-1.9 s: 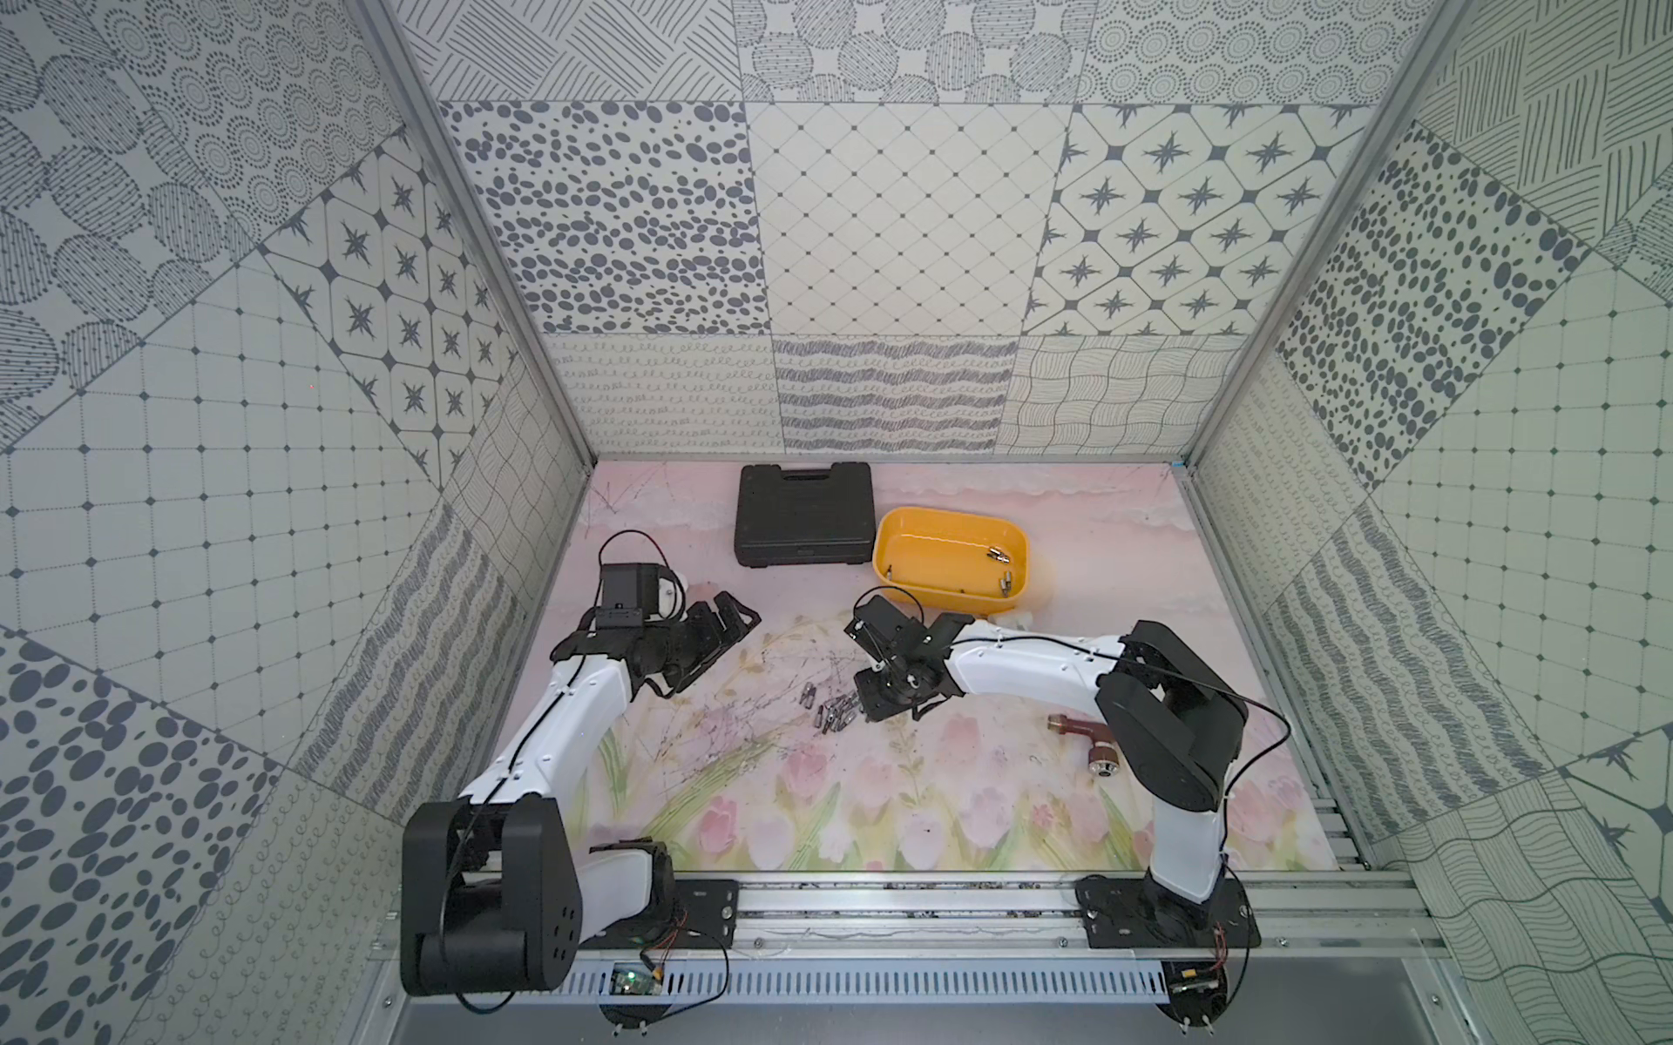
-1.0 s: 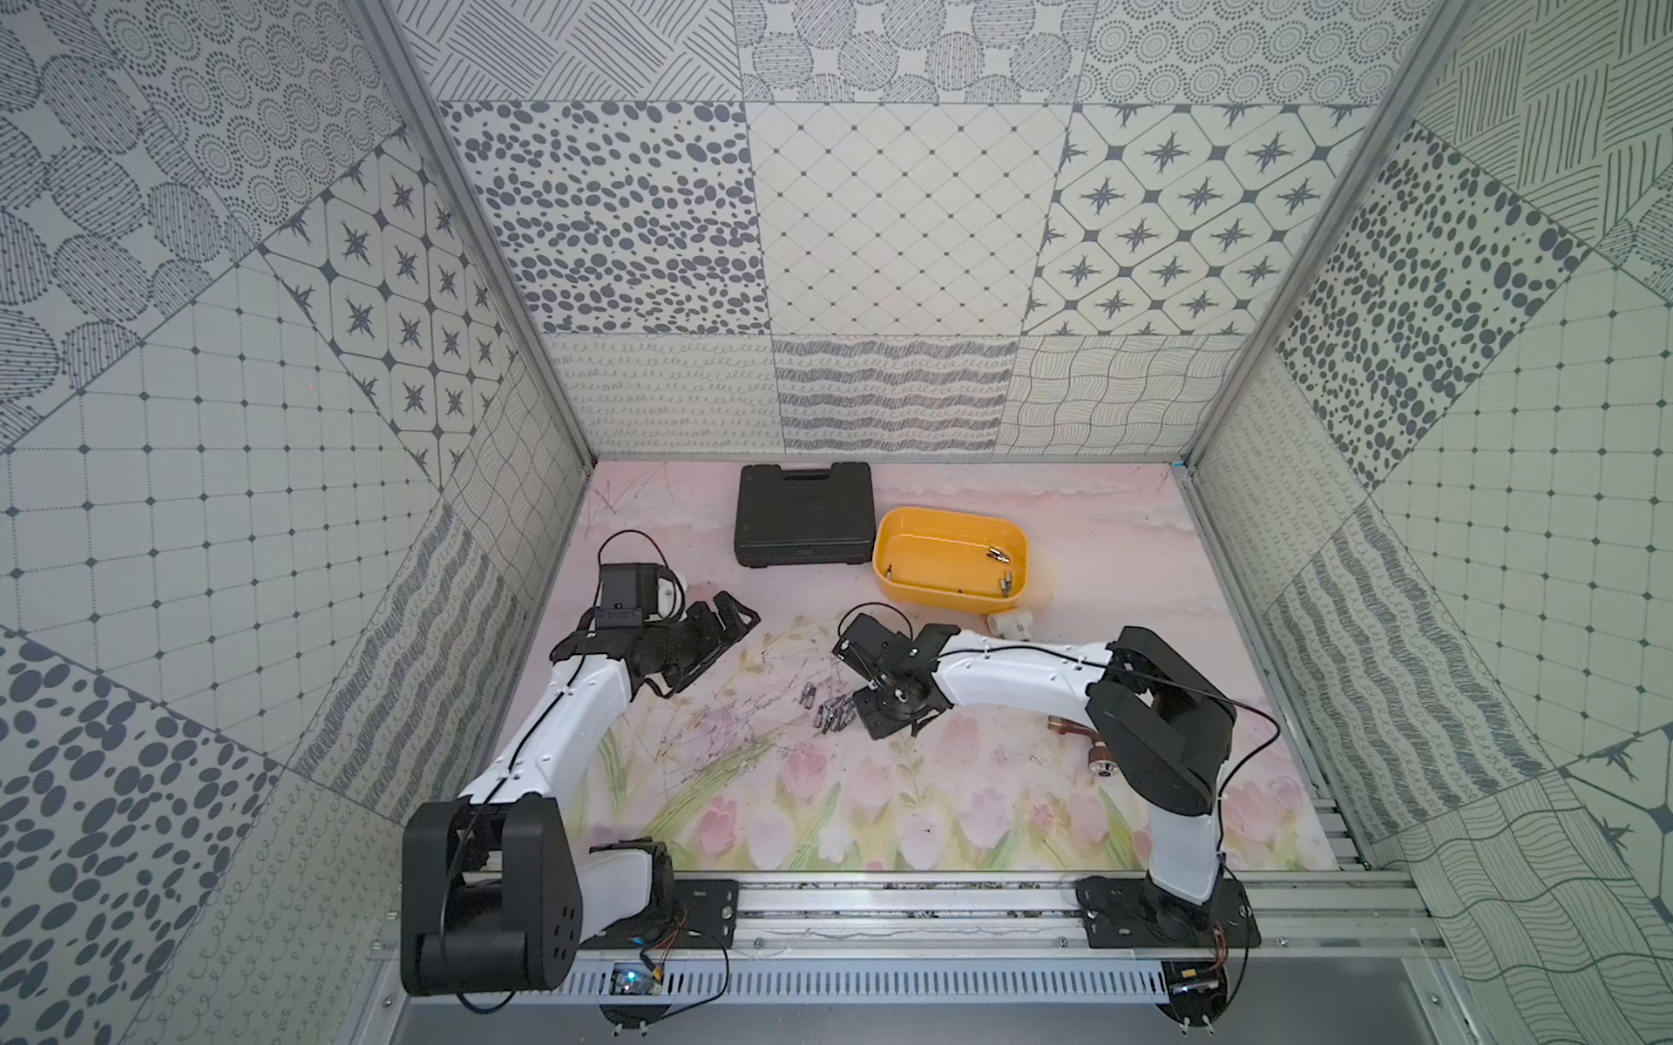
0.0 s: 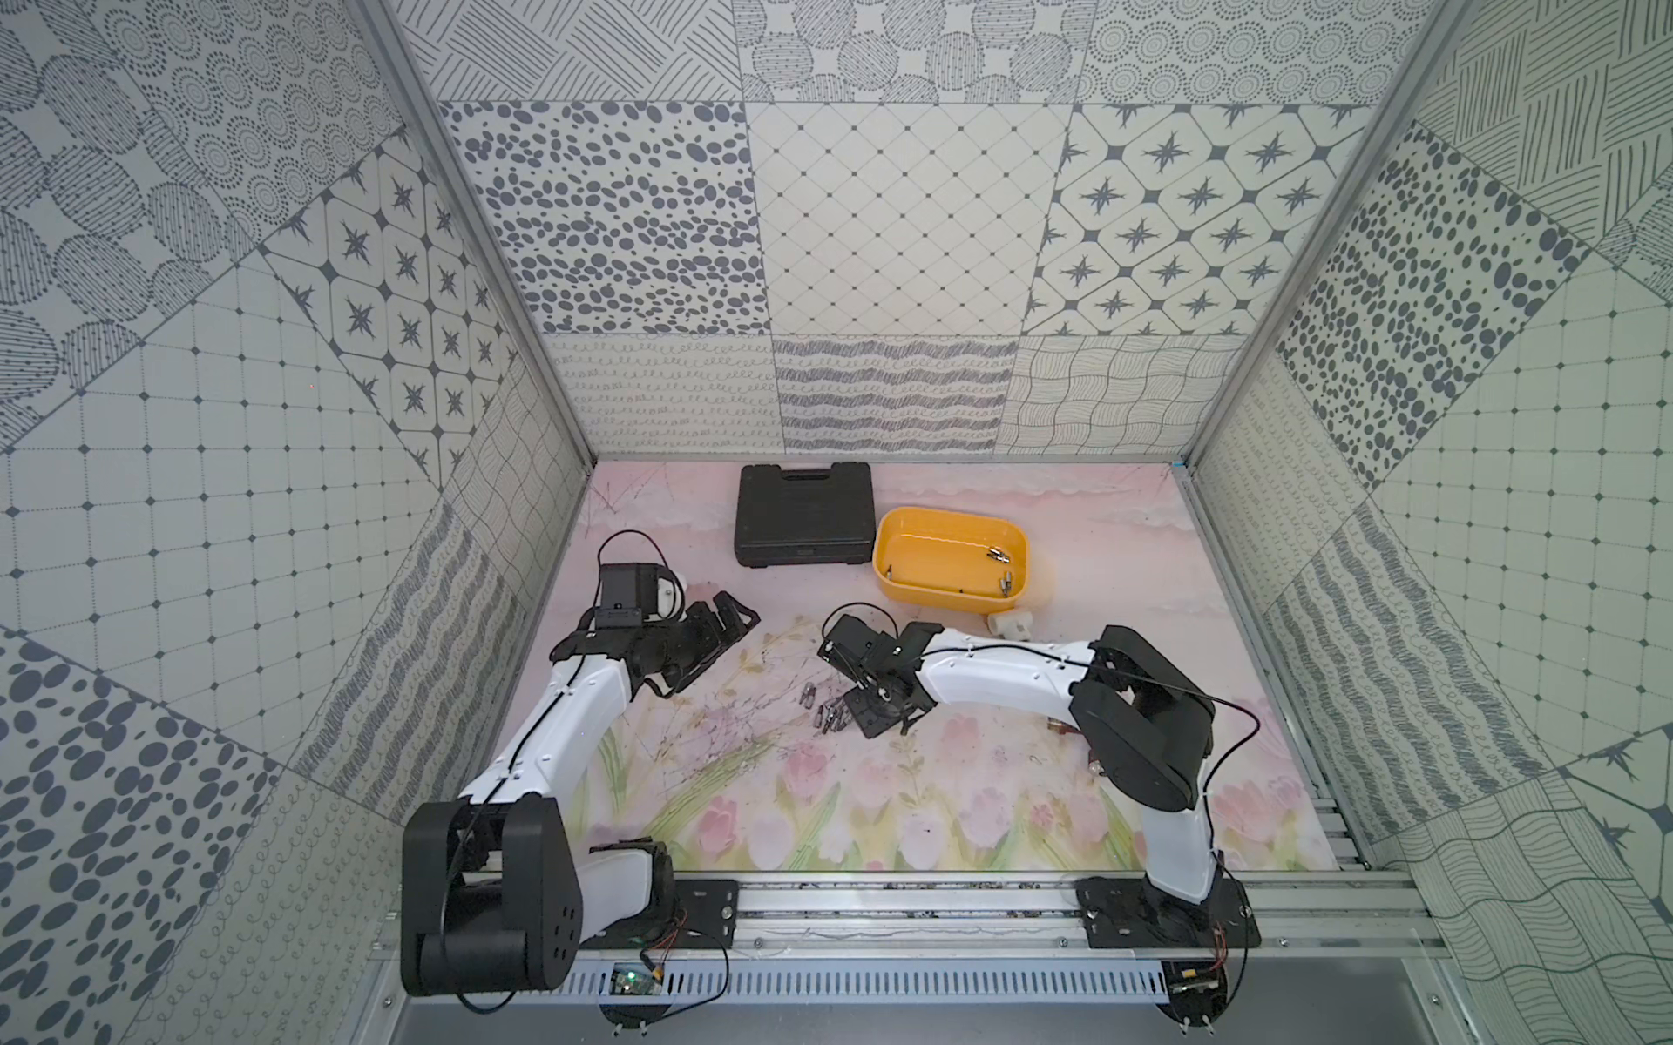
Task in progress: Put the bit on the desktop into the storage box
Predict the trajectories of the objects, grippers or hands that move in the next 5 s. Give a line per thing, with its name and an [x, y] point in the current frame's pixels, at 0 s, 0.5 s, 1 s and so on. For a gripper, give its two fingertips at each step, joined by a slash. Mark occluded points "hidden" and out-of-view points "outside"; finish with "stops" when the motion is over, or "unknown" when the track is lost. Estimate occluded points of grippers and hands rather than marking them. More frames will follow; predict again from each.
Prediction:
robot's right gripper: [877, 710]/[883, 707] [884, 706]/[890, 703] [904, 661]/[910, 658] [925, 580]/[931, 578] [952, 567]/[958, 566] [960, 571]/[966, 570] [960, 570]/[966, 569] [950, 563]/[980, 558] [956, 556]/[1015, 547] [940, 607]/[1000, 595] [879, 697]/[932, 673]

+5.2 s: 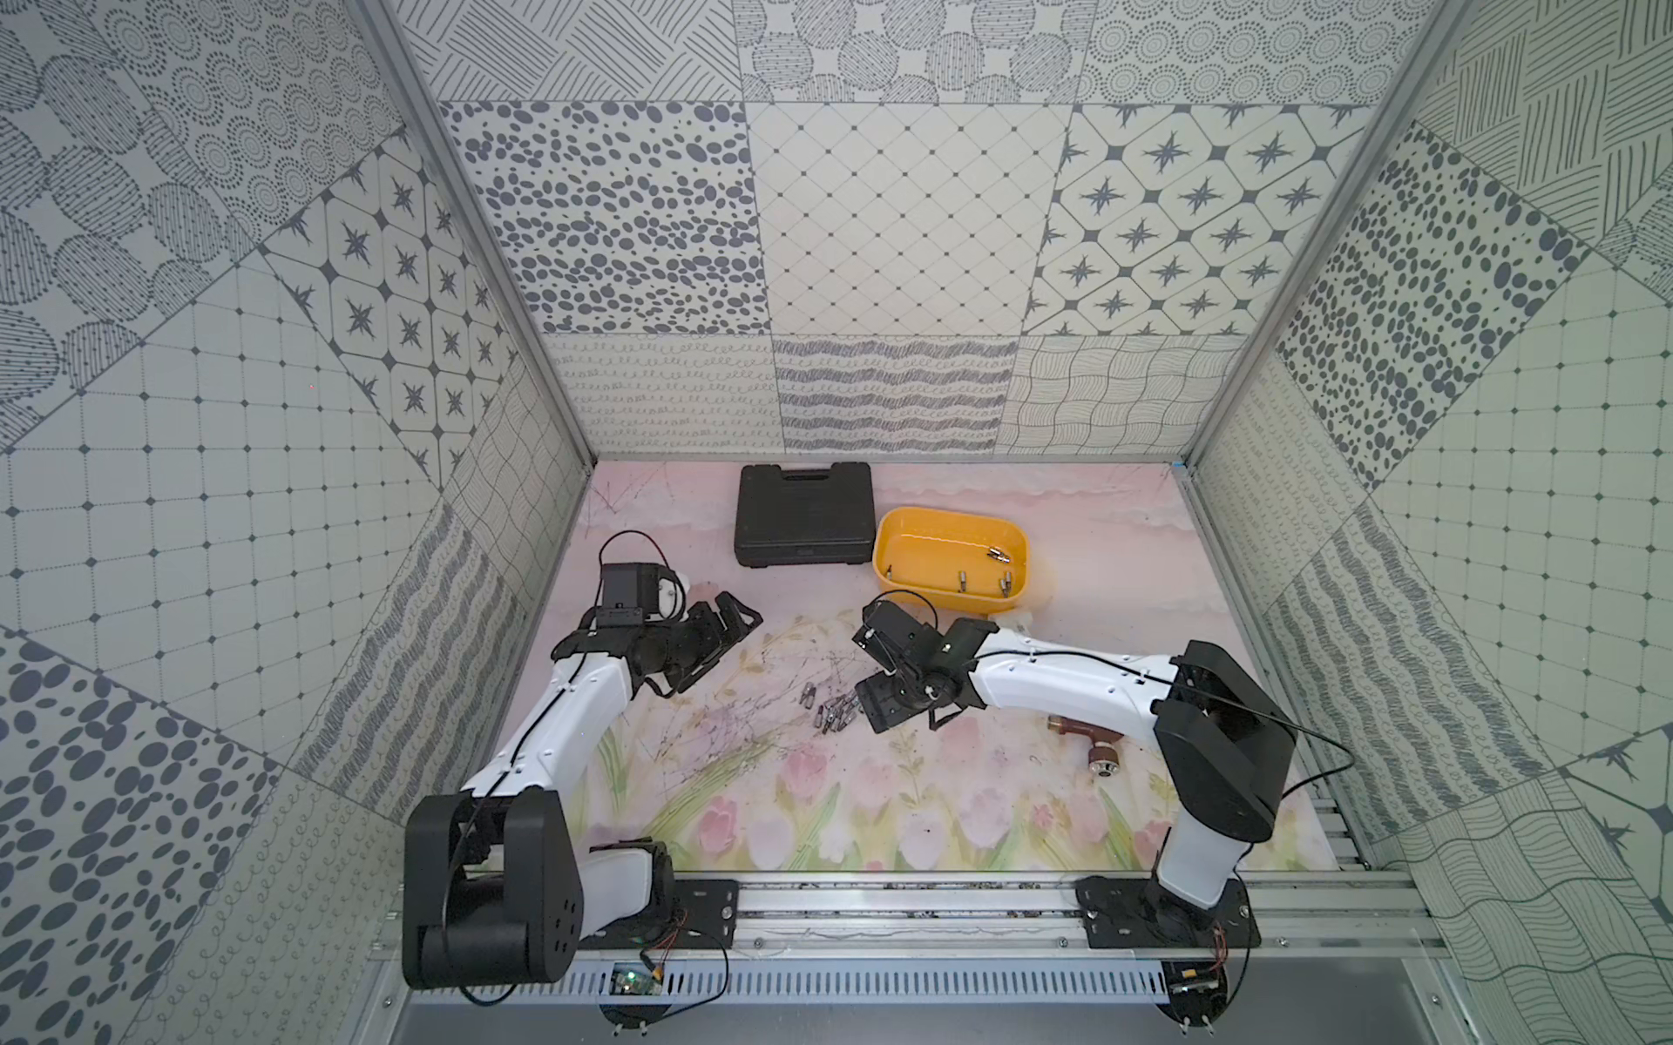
robot's right gripper: [869, 706]/[917, 682] [864, 701]/[900, 683] [860, 701]/[891, 686] [858, 704]/[886, 690] [863, 708]/[888, 695] [869, 709]/[888, 699] [874, 707]/[884, 701] [879, 705]/[886, 701] [892, 676]/[899, 672] [912, 609]/[919, 606] [941, 556]/[949, 554]

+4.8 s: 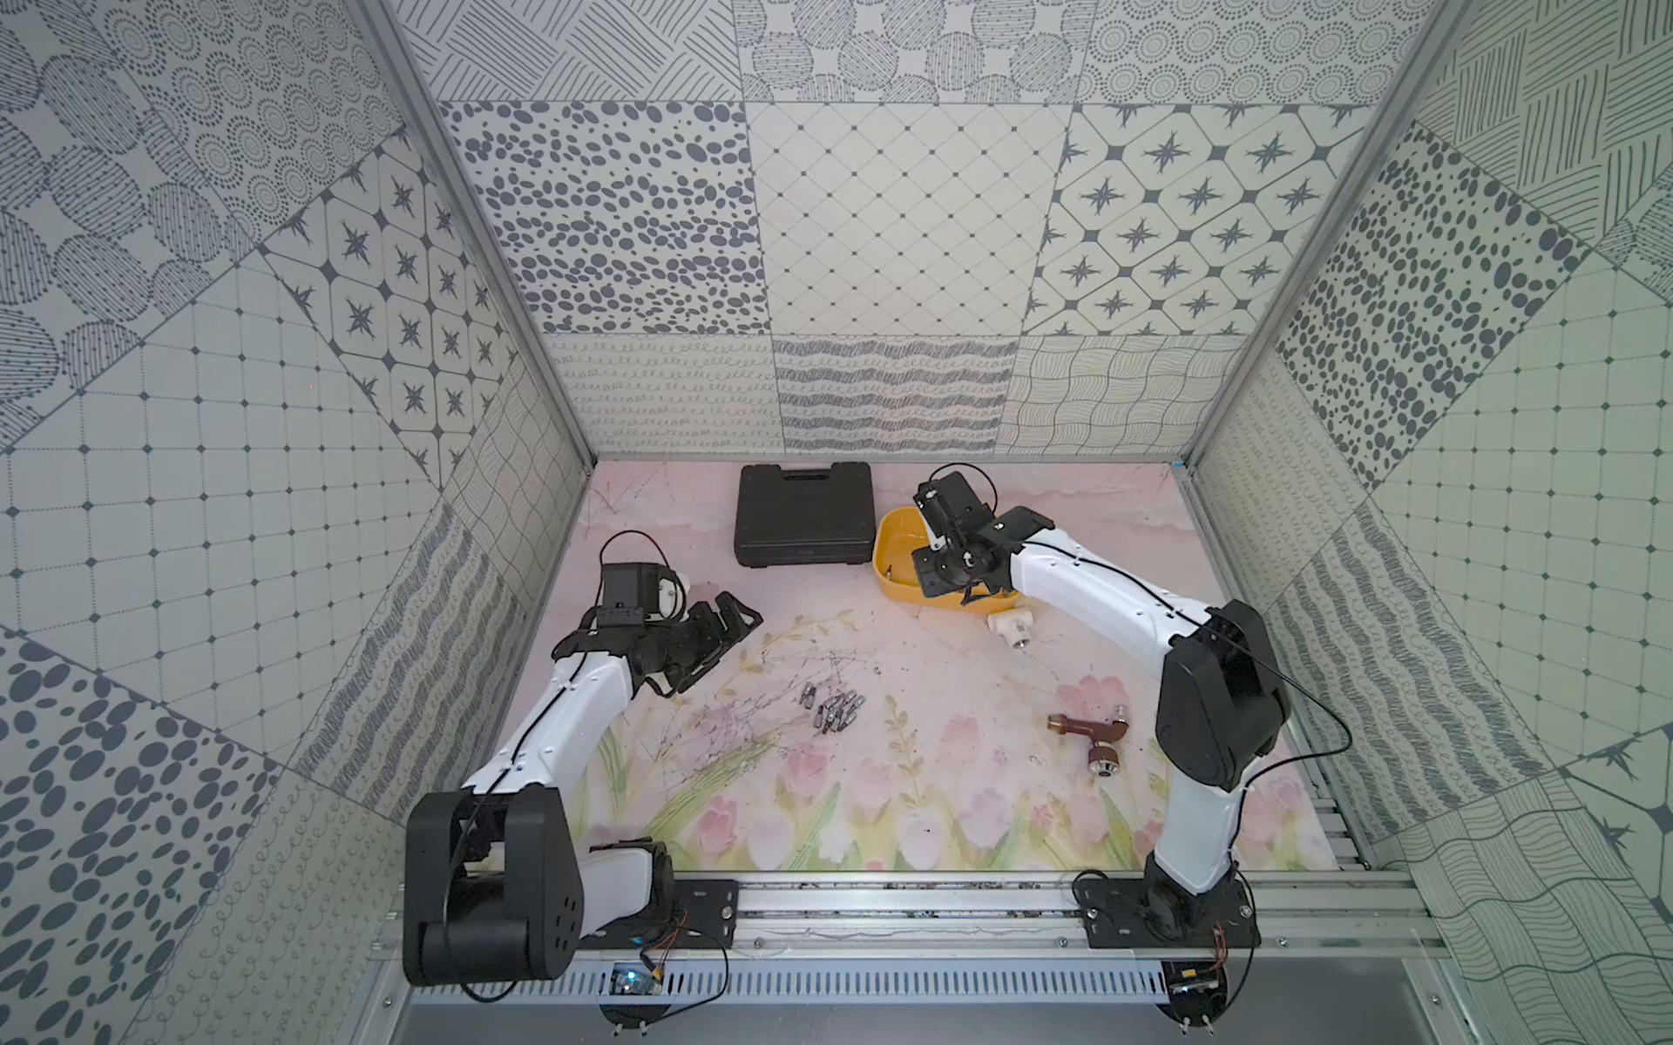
robot's left gripper: [717, 659]/[759, 620] [717, 659]/[759, 620] [718, 660]/[760, 621] [718, 662]/[760, 622] [718, 662]/[760, 622] [742, 666]/[788, 633] [767, 671]/[814, 656] [779, 681]/[812, 680] [782, 690]/[804, 692] stops
robot's right gripper: [932, 572]/[939, 570] [945, 558]/[952, 556] [947, 559]/[954, 558] [948, 558]/[956, 557] [943, 559]/[961, 556] [959, 533]/[988, 529] [992, 459]/[1047, 459] [1042, 487]/[1104, 501] [1068, 483]/[1129, 503] stops

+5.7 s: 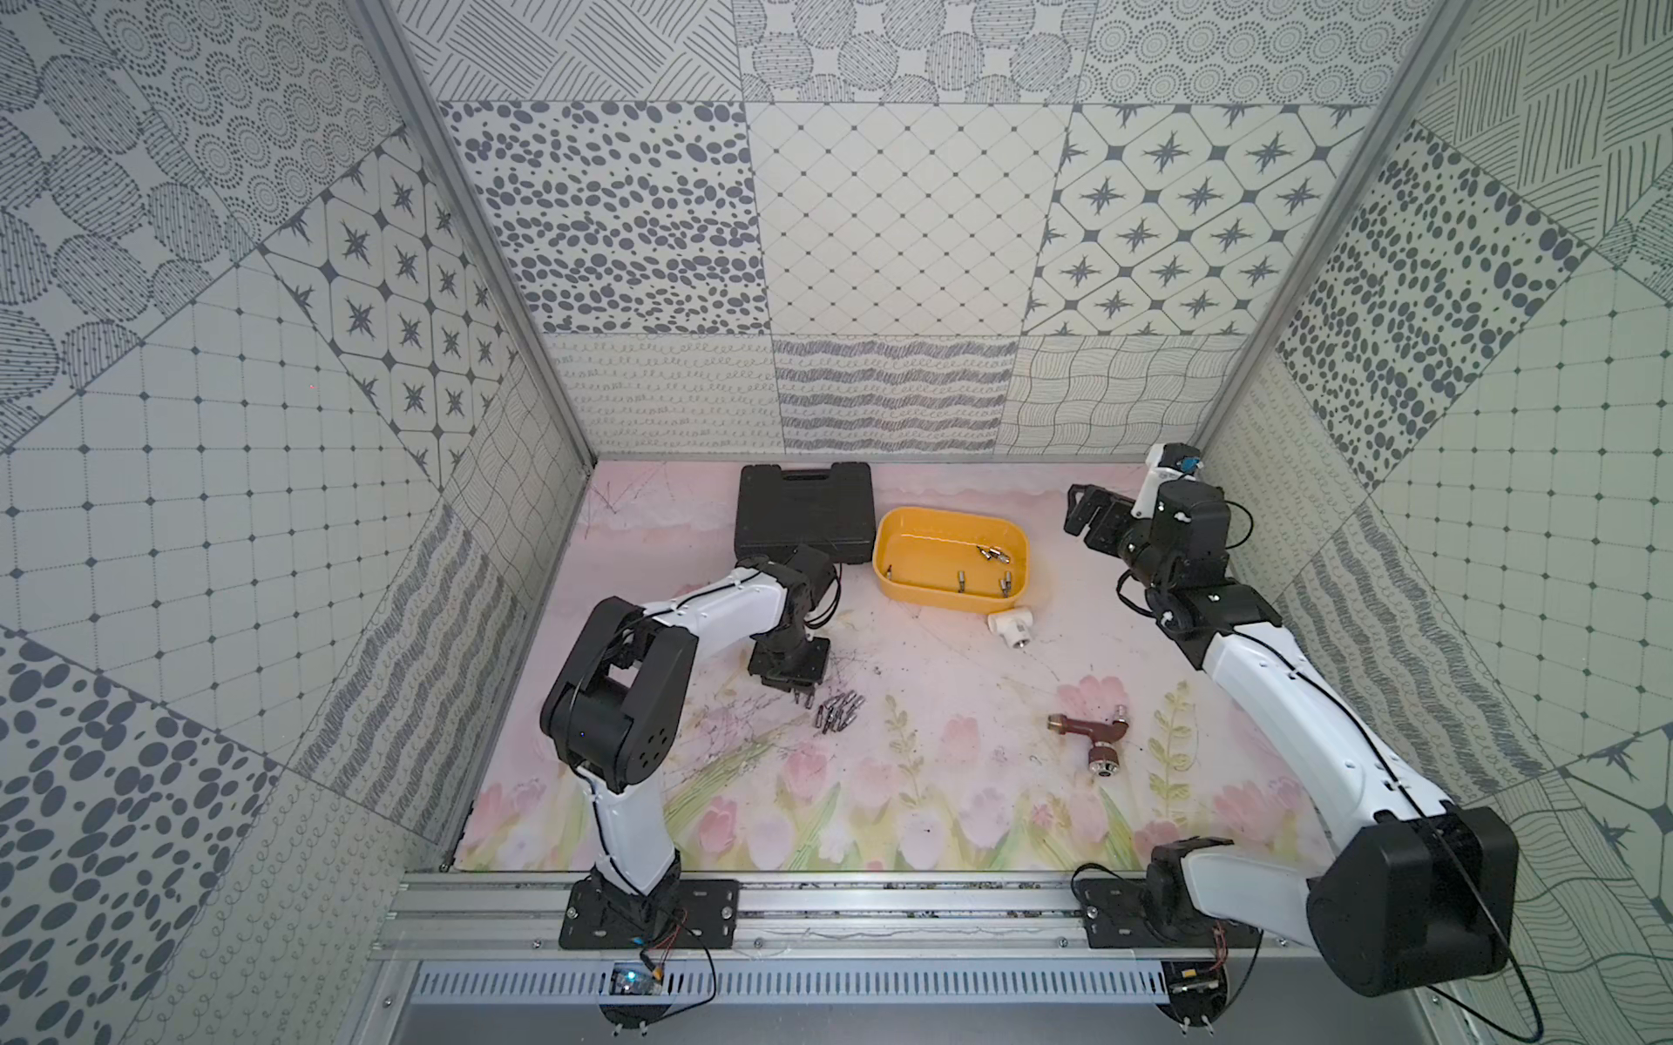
small metal bit: [803, 698] [800, 696] [797, 695] hidden hidden hidden hidden hidden hidden hidden [891, 564]
robot's left gripper: [791, 689]/[810, 692] [789, 691]/[804, 693] [791, 691]/[801, 693] [793, 688]/[801, 689] [812, 638]/[820, 639] [860, 571]/[867, 572] [896, 551]/[903, 551] [906, 555]/[913, 555] [906, 556]/[912, 557] [888, 543]/[927, 549] [850, 540]/[911, 552]

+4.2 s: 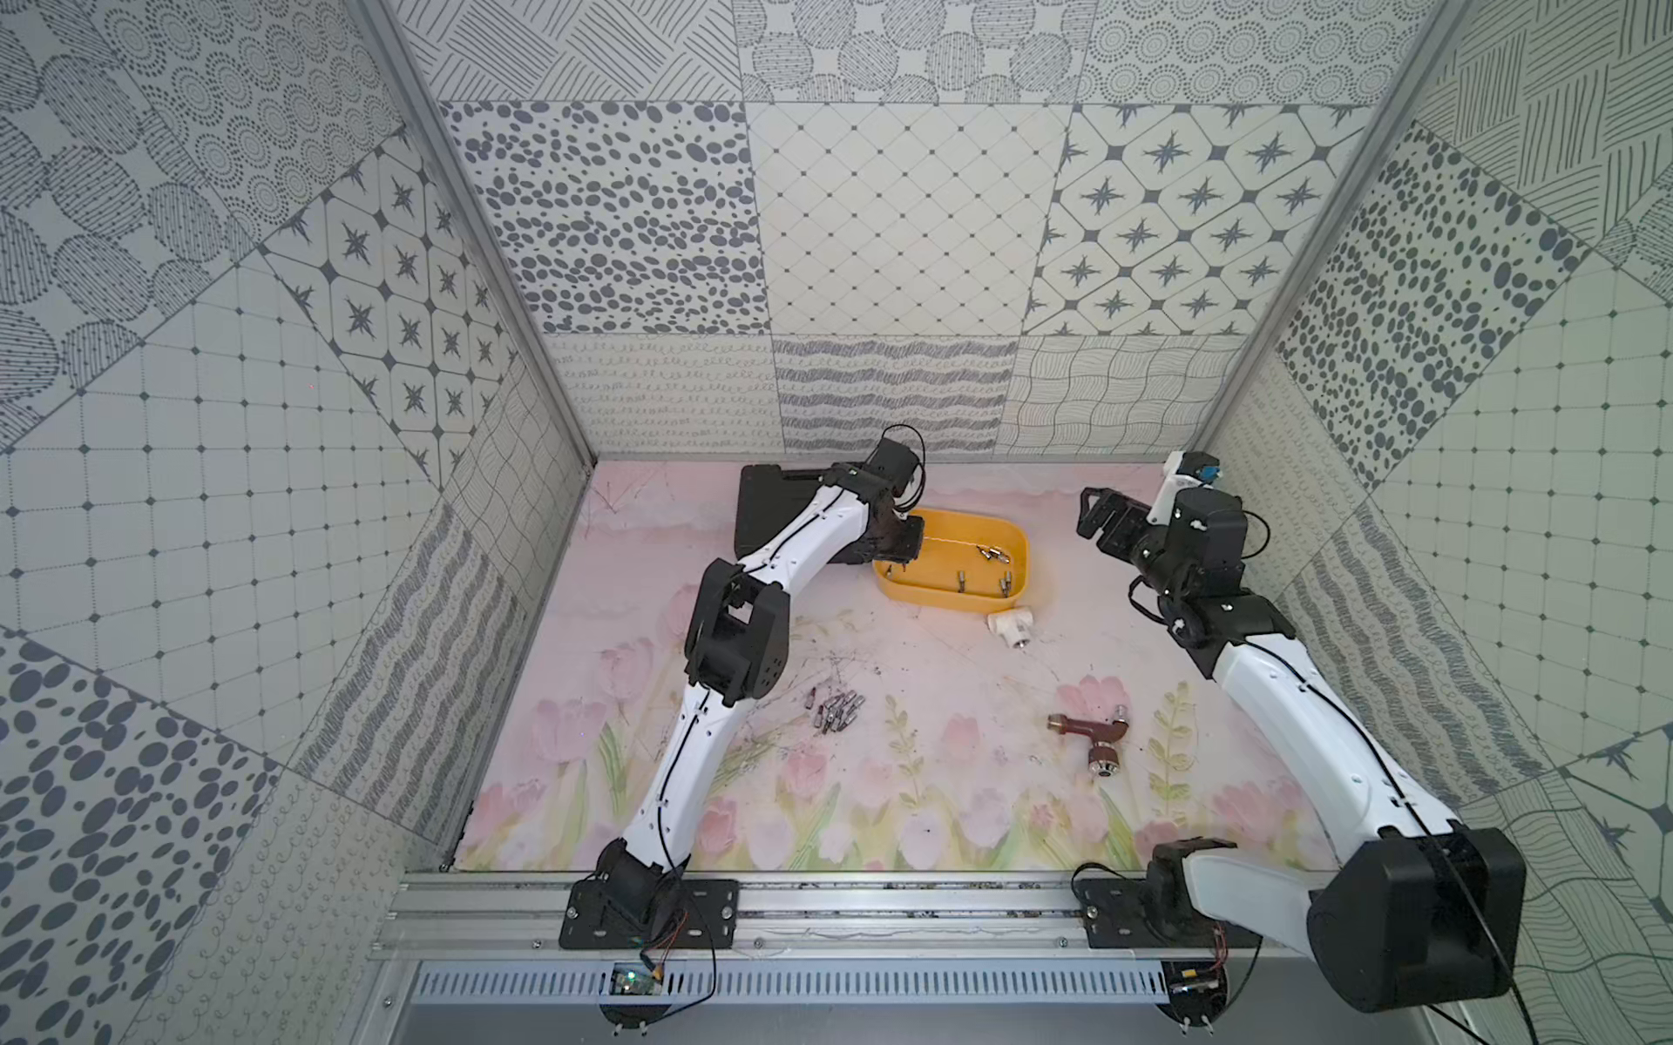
robot's left gripper: [902, 556]/[915, 557] [879, 537]/[929, 545] [829, 550]/[892, 563] [788, 585]/[854, 599] [762, 631]/[829, 647] [767, 668]/[815, 680] [784, 687]/[815, 694] [796, 696]/[819, 701] stops

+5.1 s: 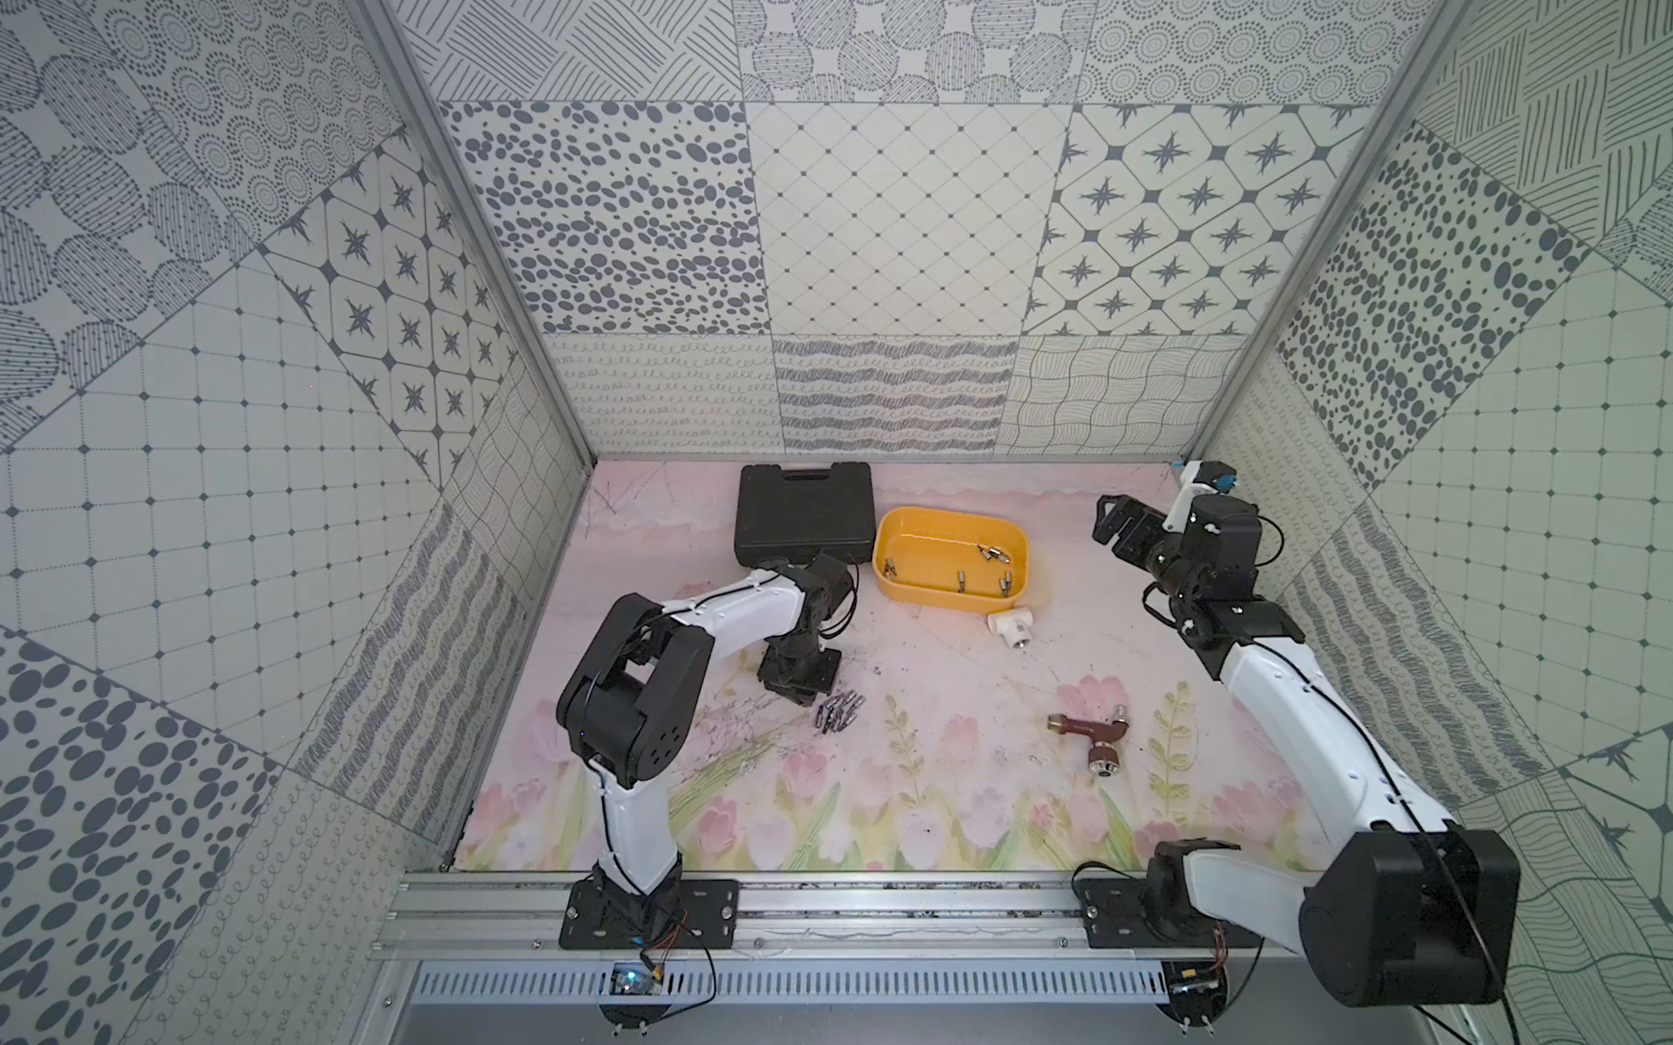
robot's left gripper: [803, 702]/[811, 703] [823, 659]/[831, 660] [862, 599]/[870, 600] [896, 566]/[903, 567] [909, 565]/[916, 566] [908, 568]/[915, 569] [895, 562]/[925, 566] [864, 559]/[918, 567] [821, 575]/[883, 589] [781, 618]/[846, 635] [764, 670]/[819, 685]

